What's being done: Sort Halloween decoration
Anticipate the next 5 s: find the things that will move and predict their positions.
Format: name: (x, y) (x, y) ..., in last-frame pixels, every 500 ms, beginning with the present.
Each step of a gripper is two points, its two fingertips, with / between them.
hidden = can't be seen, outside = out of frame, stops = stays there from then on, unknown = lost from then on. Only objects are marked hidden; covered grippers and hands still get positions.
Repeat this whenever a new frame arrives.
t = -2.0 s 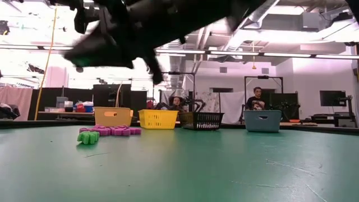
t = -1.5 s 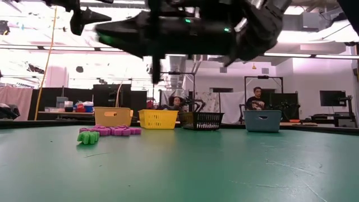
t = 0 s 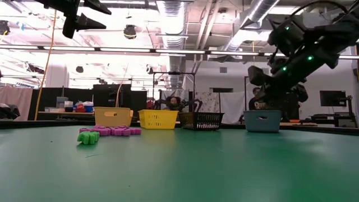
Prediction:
green spider toy: (91, 136) (91, 136) (91, 136) (91, 136) (91, 136) (91, 136) (92, 136) (96, 135) (100, 134) (104, 134) (105, 135)
robot's right gripper: (256, 99)/(257, 100) (249, 97)/(259, 101) (230, 79)/(238, 85) (204, 69)/(213, 77) (147, 82)/(161, 89) (92, 90)/(112, 95) (88, 117)/(109, 121) (100, 131)/(121, 134) (113, 116)/(129, 119) (101, 105)/(117, 109) (98, 130)/(115, 134)

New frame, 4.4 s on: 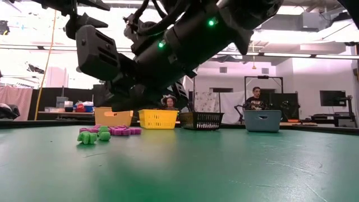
robot's left gripper: (109, 25)/(111, 10) (109, 25)/(111, 10) (109, 25)/(111, 10) (109, 25)/(111, 10) (108, 26)/(111, 11) (107, 29)/(111, 15) (105, 32)/(110, 19) stops
robot's right gripper: (101, 103)/(117, 108) (98, 120)/(115, 124) (106, 143)/(122, 146) (113, 140)/(114, 140) (130, 81)/(130, 81) (177, 83)/(177, 83) (230, 92)/(230, 92) (255, 101)/(256, 101) (252, 103)/(260, 106) (222, 74)/(229, 81) (185, 60)/(193, 69)

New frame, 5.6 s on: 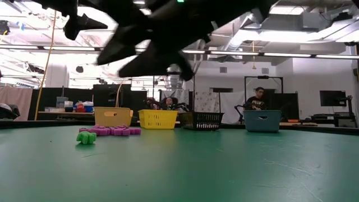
green spider toy: (86, 137) (86, 137) (86, 137) (87, 137) (89, 137) (80, 137) (67, 137) (55, 137) (69, 123) (83, 108) (96, 94)
robot's right gripper: (104, 62)/(122, 73) (81, 91)/(105, 99) (88, 107)/(112, 112) (82, 125)/(107, 129) (82, 159)/(108, 160) (89, 184)/(110, 182) (96, 184)/(102, 184) (57, 133)/(61, 134) (63, 105)/(67, 106) (82, 83)/(84, 84) (96, 93)/(97, 94)

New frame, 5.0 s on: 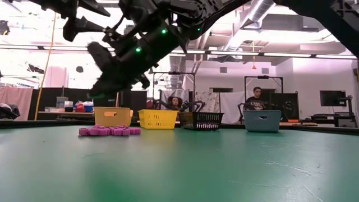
robot's left gripper: (107, 30)/(111, 16) (106, 32)/(110, 19) (105, 33)/(110, 20) (104, 34)/(110, 22) stops
robot's right gripper: (96, 93)/(97, 94) (132, 81)/(133, 81) (165, 78)/(166, 78) (203, 67)/(203, 67) (239, 86)/(239, 86) (258, 103)/(259, 104) (263, 111)/(266, 113) (245, 90)/(250, 95) (221, 45)/(223, 50) (197, 69)/(199, 75) (146, 79)/(147, 84)

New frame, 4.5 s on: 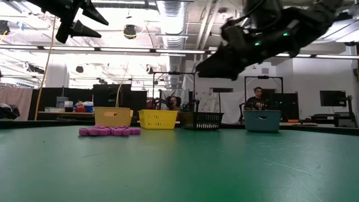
purple bat toy: (132, 131) (132, 131) (132, 131) (132, 131) (132, 131) (132, 131) (132, 131) (130, 131) (130, 130) (128, 116) (138, 93)
robot's right gripper: (197, 69)/(199, 75) (146, 79)/(147, 84) (135, 117)/(137, 118) (140, 130)/(142, 130) (139, 131)/(140, 130) (139, 131)/(141, 130) (134, 132)/(136, 132) (135, 141)/(137, 141) (136, 141)/(137, 141) (134, 116)/(134, 117) (139, 90)/(139, 90)

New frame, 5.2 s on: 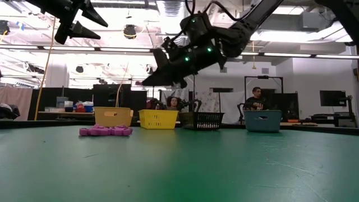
purple bat toy: (142, 84) (149, 94) (156, 103) (157, 105) (157, 105) (154, 104) (153, 102) hidden hidden hidden hidden
robot's right gripper: (145, 84)/(145, 85) (159, 86)/(160, 86) (157, 104)/(158, 105) (157, 105)/(158, 106) (156, 105)/(158, 106) (154, 105)/(157, 106) (156, 98)/(158, 98) (156, 99)/(162, 99) (136, 83)/(139, 89) (131, 95)/(129, 96) (126, 106)/(124, 104)

